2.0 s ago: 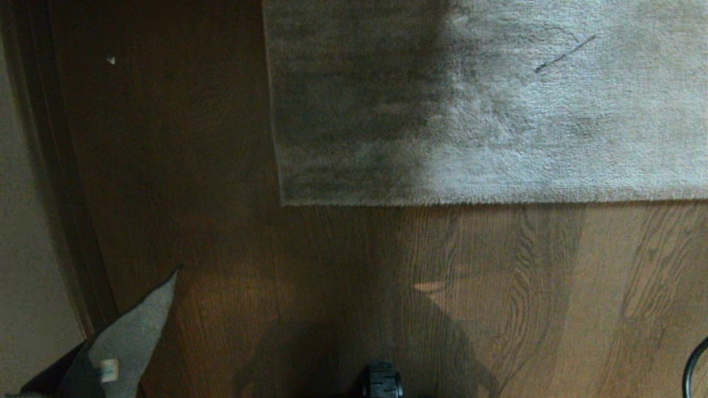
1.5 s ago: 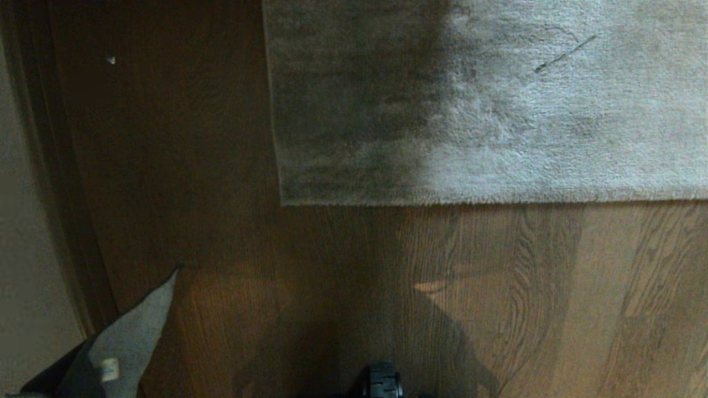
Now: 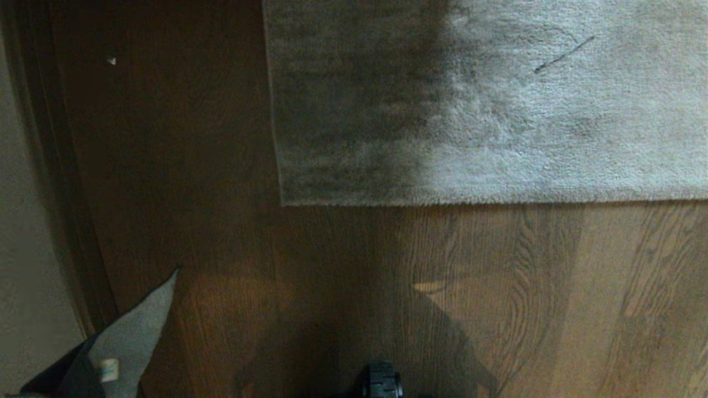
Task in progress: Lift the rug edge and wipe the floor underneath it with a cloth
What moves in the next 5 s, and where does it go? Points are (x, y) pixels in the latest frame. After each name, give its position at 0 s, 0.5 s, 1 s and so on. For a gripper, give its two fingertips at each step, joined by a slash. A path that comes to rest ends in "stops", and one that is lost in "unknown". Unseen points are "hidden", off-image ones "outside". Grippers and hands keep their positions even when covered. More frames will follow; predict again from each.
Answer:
grey and black cloth: (108, 356) (108, 356) (108, 356) (104, 355) (93, 347) (97, 310) (147, 239) (174, 188) (184, 183) (189, 182) (194, 179)
robot's left gripper: outside outside outside outside outside (35, 340)/(38, 340) (116, 247)/(118, 247) (150, 191)/(152, 191) (165, 195)/(167, 194) (166, 197)/(178, 195) (154, 198)/(191, 192)

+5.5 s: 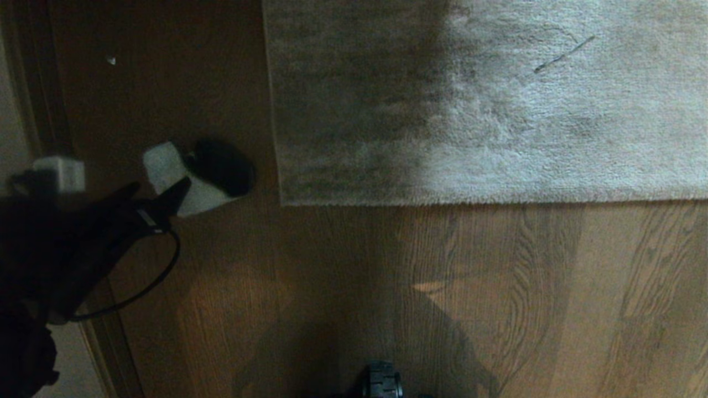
grey and black cloth: (199, 176) (205, 176) (209, 177) (209, 177) (209, 177) (209, 177) (209, 177) (209, 177) (209, 177) (209, 177) (217, 184)
robot's left gripper: (138, 189)/(187, 181) (118, 200)/(175, 191) (93, 219)/(156, 208) (100, 221)/(126, 216) (110, 240)/(112, 240) (99, 289)/(101, 289) (72, 392)/(75, 392) outside outside stops

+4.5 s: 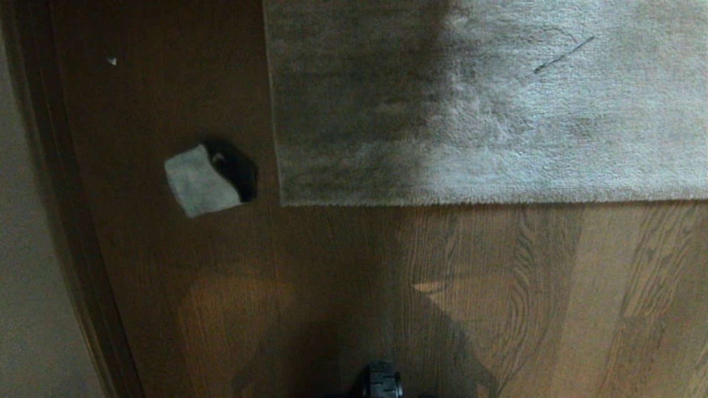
grey and black cloth: (209, 177) (217, 184) (226, 191) (239, 205) (249, 219) (257, 233) (262, 247) (267, 261) (271, 276) (275, 291) (278, 307)

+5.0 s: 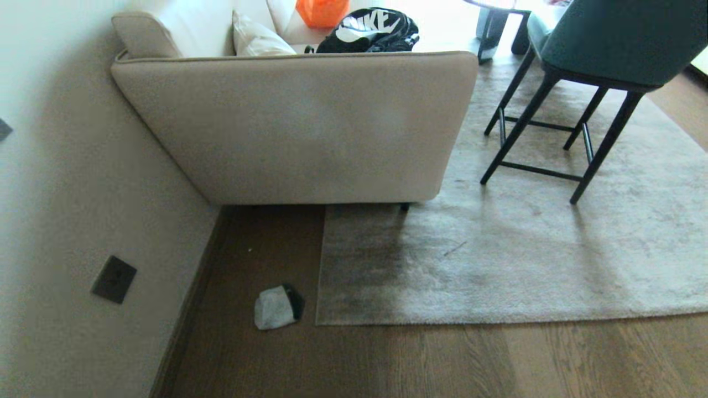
grey and black cloth: (278, 307) (280, 323) (281, 341) (281, 345) (282, 349) (283, 353) (286, 361) (289, 370) (291, 376) (293, 381) (295, 386)

